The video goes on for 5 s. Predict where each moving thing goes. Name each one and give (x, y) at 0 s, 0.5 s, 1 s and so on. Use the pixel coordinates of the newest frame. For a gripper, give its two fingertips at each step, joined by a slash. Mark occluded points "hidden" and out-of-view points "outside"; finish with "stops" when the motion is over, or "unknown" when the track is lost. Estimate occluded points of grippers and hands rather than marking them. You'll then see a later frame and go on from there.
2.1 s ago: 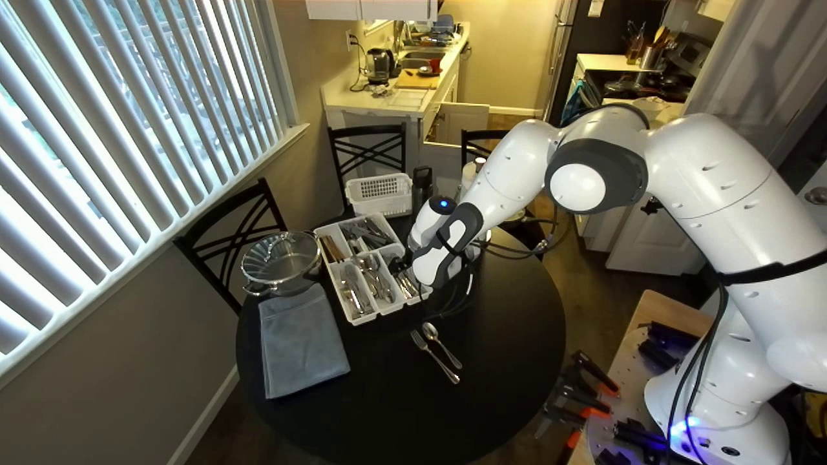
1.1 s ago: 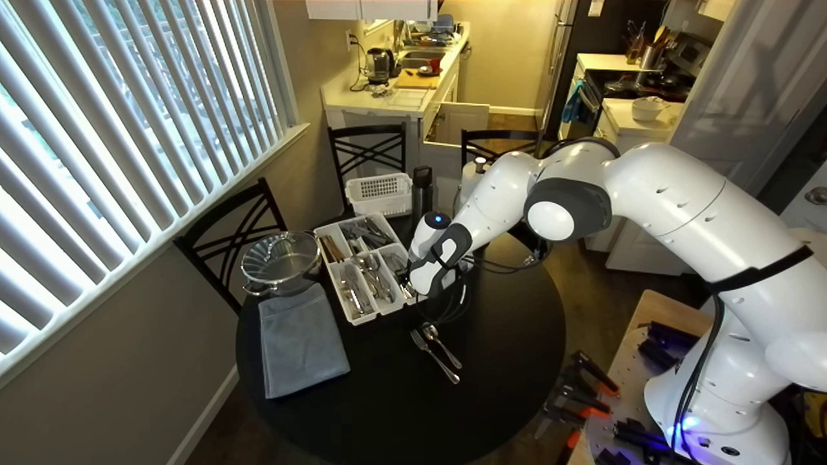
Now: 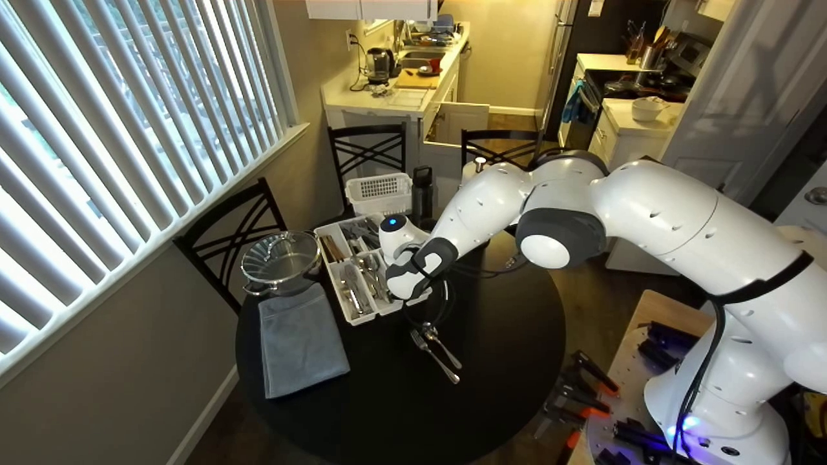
gripper: (410, 300)/(409, 300) (398, 295)/(398, 295) (401, 288)/(401, 288) (403, 273)/(403, 273) (412, 265)/(412, 265) (409, 270)/(409, 270) (406, 274)/(406, 274) (406, 274)/(406, 274) (408, 274)/(405, 275) (415, 279)/(400, 282) (411, 283)/(402, 285)

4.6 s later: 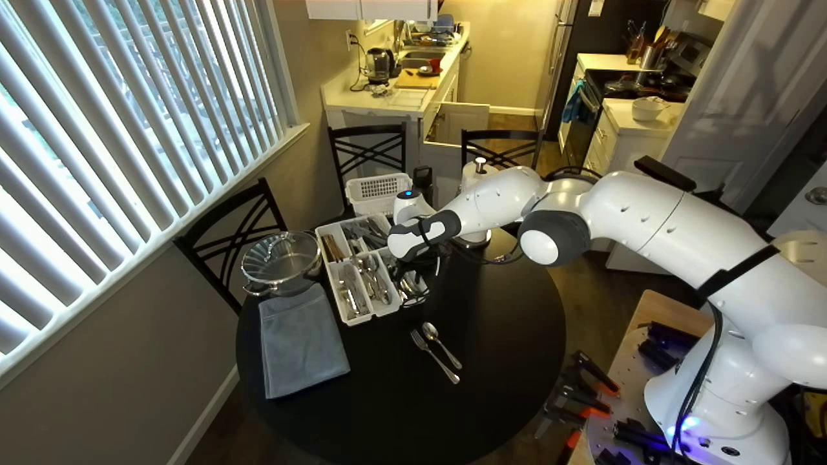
silver table knife: (406, 283) (406, 282) (407, 282) (407, 282) (407, 282) (407, 282) (407, 281) (404, 276) (399, 269) (394, 270) (389, 273)
gripper: (417, 283)/(400, 287) (410, 282)/(404, 284) (408, 278)/(407, 278) (408, 273)/(405, 274) (414, 273)/(399, 278) (415, 282)/(403, 287) (408, 285)/(405, 287) (407, 277)/(405, 278) (399, 263)/(397, 264) (391, 259)/(388, 259) (379, 269)/(377, 270)

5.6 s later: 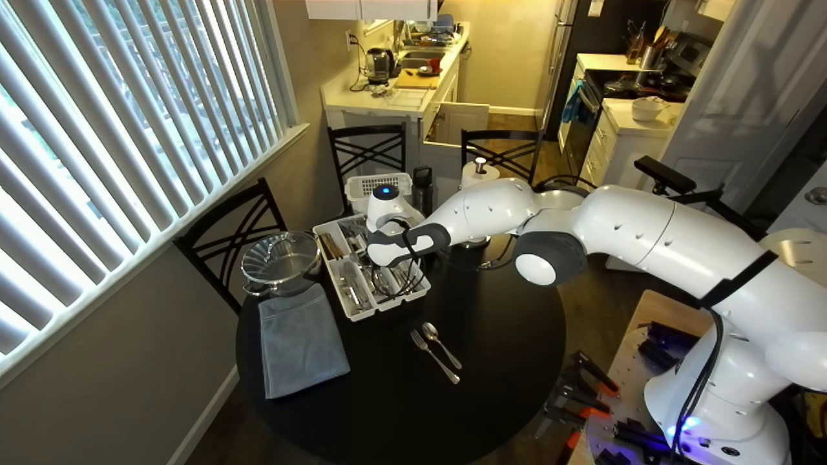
silver table knife: (388, 273) (382, 274) hidden hidden hidden hidden hidden (461, 311) (463, 319) (467, 329) hidden
gripper: (378, 267)/(376, 268) (372, 262)/(370, 263) (376, 280)/(373, 281) (387, 305)/(384, 306) (411, 317)/(408, 318) (412, 317)/(409, 317) (443, 311)/(441, 312) (466, 308)/(464, 310) (484, 318)/(482, 320) (483, 330)/(481, 332) (478, 338)/(476, 340)

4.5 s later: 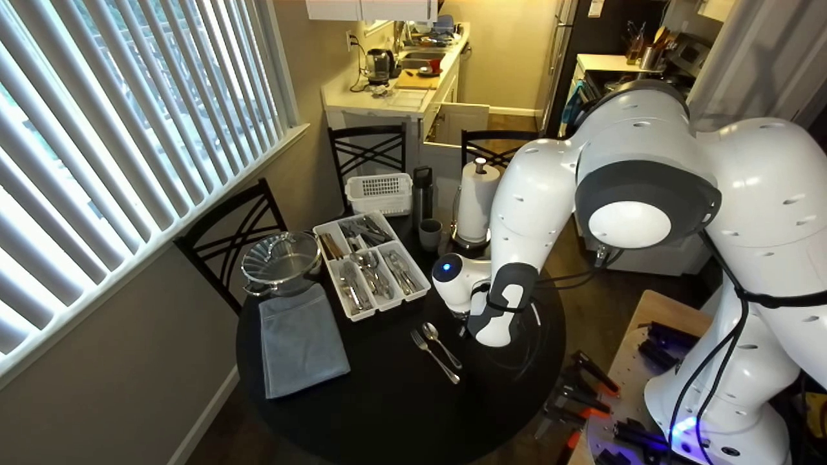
gripper: (483, 330)/(481, 332) (479, 337)/(477, 339) (471, 345)/(469, 347) (463, 348)/(461, 349) (466, 348)/(464, 350) (470, 349)/(467, 351) (476, 344)/(466, 351) (483, 335)/(462, 350) (483, 327)/(460, 344) (477, 324)/(453, 341) (473, 318)/(448, 333)

